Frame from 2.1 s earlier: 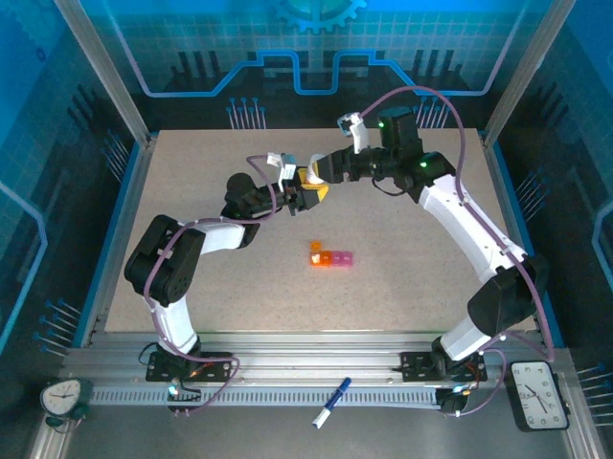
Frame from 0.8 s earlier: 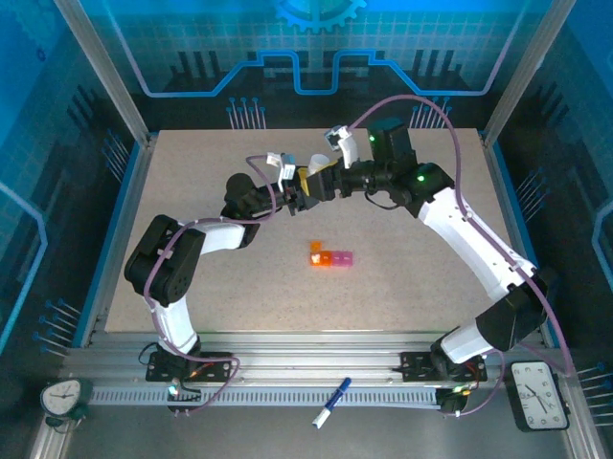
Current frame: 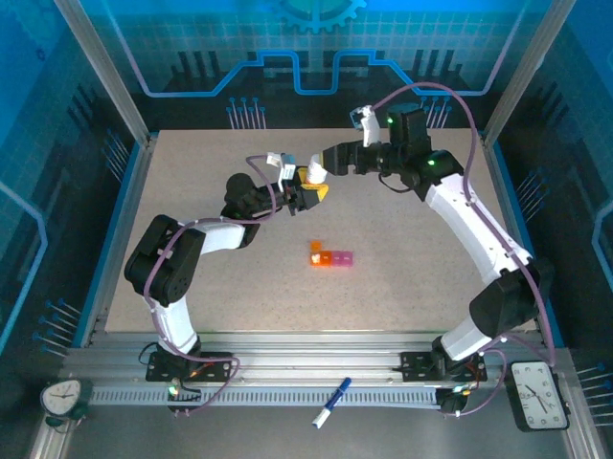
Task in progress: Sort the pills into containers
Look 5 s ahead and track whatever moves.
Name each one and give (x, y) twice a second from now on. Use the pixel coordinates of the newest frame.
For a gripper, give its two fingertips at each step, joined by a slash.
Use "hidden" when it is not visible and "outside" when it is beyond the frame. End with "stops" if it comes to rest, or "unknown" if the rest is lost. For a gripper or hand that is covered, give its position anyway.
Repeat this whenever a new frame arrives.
robot's right gripper: (321, 158)/(341, 154) (311, 159)/(329, 155) (307, 164)/(324, 159) (311, 169)/(328, 164) (299, 181)/(315, 173) (318, 165)/(336, 158) (317, 161)/(339, 154) (314, 160)/(333, 153) (312, 162)/(324, 158) (310, 161)/(322, 160) (303, 164)/(324, 164)

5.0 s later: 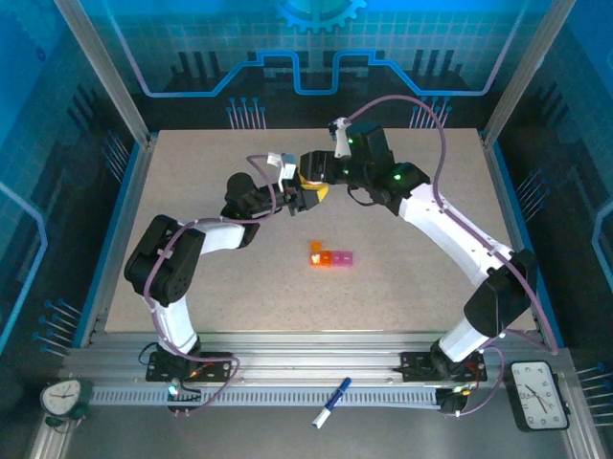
white pill bottle: (316, 171) (316, 171) (315, 170) (315, 170) (315, 171) (315, 171) (315, 171) (315, 172) (317, 174) (336, 184) (360, 202)
robot's left gripper: (322, 178)/(326, 188) (323, 177)/(326, 188) (323, 177)/(326, 188) (322, 178)/(325, 188) (322, 181)/(326, 191) (323, 179)/(326, 190) (323, 179)/(326, 190) (323, 179)/(326, 190) (324, 182)/(327, 192) (316, 188)/(325, 209) (295, 193)/(311, 215)
robot's right gripper: (303, 164)/(323, 164) (313, 160)/(333, 155) (308, 162)/(323, 156) (309, 162)/(318, 160) (307, 161)/(319, 161) (317, 157)/(339, 151) (307, 167)/(326, 158) (304, 165)/(318, 159) (307, 166)/(317, 162) (329, 164)/(339, 163) (359, 186)/(370, 186)

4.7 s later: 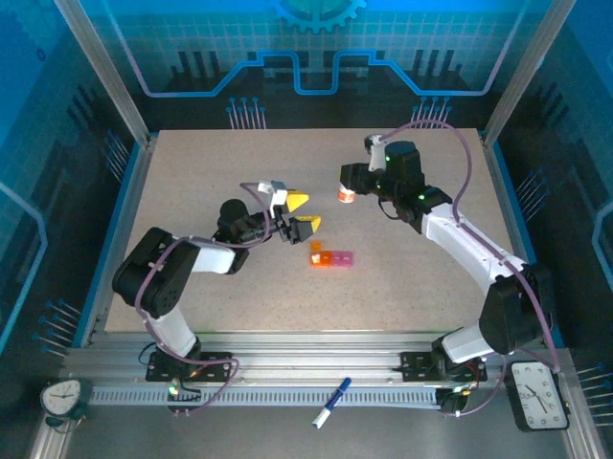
white pill bottle: (348, 189) (368, 211) (380, 230) (382, 233) hidden hidden hidden hidden hidden hidden hidden
robot's left gripper: (307, 199)/(318, 219) (288, 190)/(307, 210) (274, 190)/(299, 205) (271, 188)/(297, 200) (267, 185)/(293, 191) (276, 179)/(304, 183) (283, 202)/(307, 205) (310, 219)/(313, 219) (318, 229)/(318, 230) (318, 238)/(318, 238) (317, 245)/(317, 245)
robot's right gripper: (342, 170)/(353, 169) (367, 197)/(378, 197) (377, 214)/(388, 215) (372, 219)/(395, 221) (360, 199)/(383, 198) (340, 235)/(361, 232) (339, 255)/(361, 251) stops

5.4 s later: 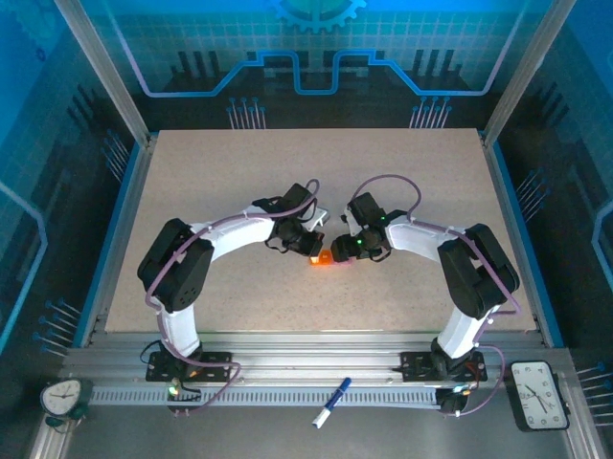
robot's left gripper: (318, 252)/(318, 253) (317, 260)/(318, 260) (316, 263)/(316, 263) (316, 262)/(317, 262) (318, 261)/(318, 261) (313, 261)/(314, 261) (311, 262)/(311, 262) (314, 263)/(314, 263) (313, 262)/(313, 262) (311, 259)/(311, 259) (286, 201)/(292, 203)
robot's right gripper: (338, 256)/(357, 252) (337, 256)/(357, 252) (337, 255)/(356, 252) (336, 255)/(355, 252) (336, 255)/(354, 252) (334, 254)/(352, 251) (334, 253)/(352, 251) (334, 253)/(352, 251) (334, 253)/(352, 251) (335, 250)/(355, 248) (338, 199)/(364, 196)

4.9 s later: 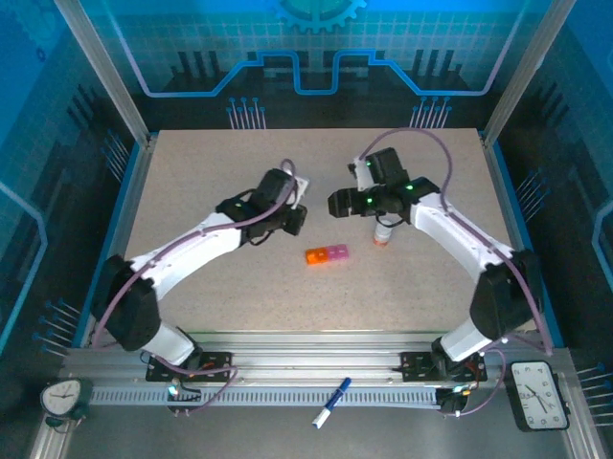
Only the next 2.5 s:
robot's left gripper: (297, 213)/(301, 214) (210, 183)/(247, 185) (188, 210)/(223, 209) (202, 219)/(235, 221) (199, 211)/(230, 212) (199, 212)/(231, 213)
robot's right gripper: (332, 207)/(355, 205) (386, 185)/(421, 188) (412, 204)/(448, 210) (407, 220)/(441, 221) (402, 213)/(435, 211) (401, 214)/(434, 212)

